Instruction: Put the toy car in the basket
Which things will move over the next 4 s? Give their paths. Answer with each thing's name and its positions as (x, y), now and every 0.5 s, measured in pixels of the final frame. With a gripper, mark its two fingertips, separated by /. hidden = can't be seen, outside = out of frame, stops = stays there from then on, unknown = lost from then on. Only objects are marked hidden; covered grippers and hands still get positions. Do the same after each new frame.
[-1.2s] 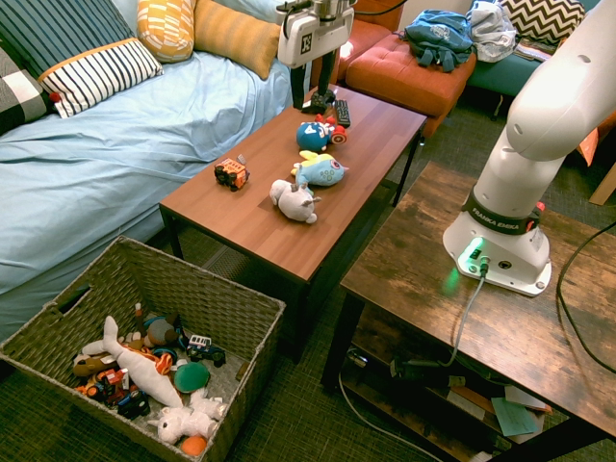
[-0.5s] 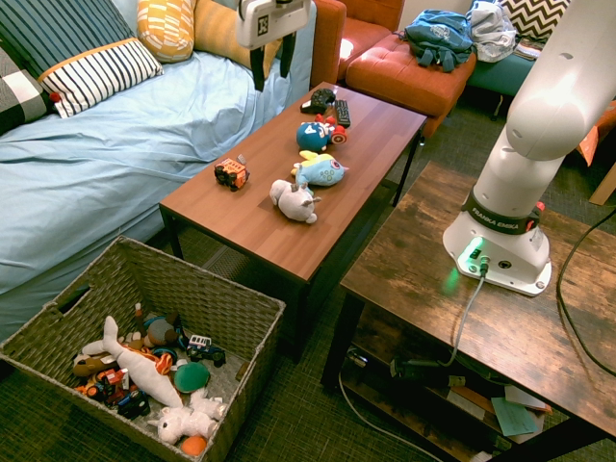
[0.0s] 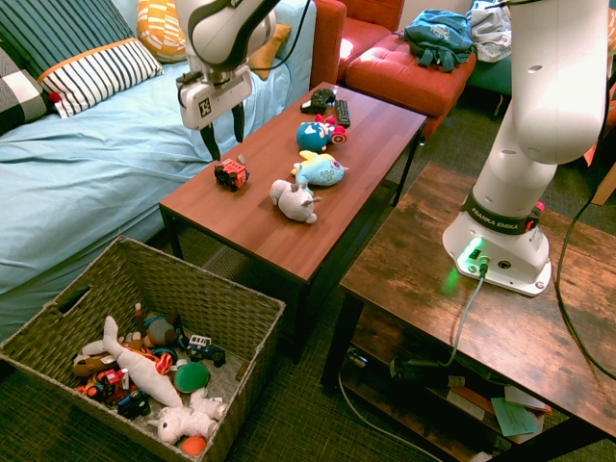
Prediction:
orange toy truck: (232, 173) (232, 173) (232, 173) (232, 173) (231, 174) (207, 135) (161, 93) (106, 116) (115, 187)
robot gripper: (218, 161)/(240, 142) (224, 178)/(247, 159) (223, 181)/(246, 164) (222, 181)/(243, 166) (223, 181)/(240, 168) (202, 143)/(218, 127) (158, 105)/(172, 81) (98, 107)/(108, 75) (88, 117)/(97, 79)

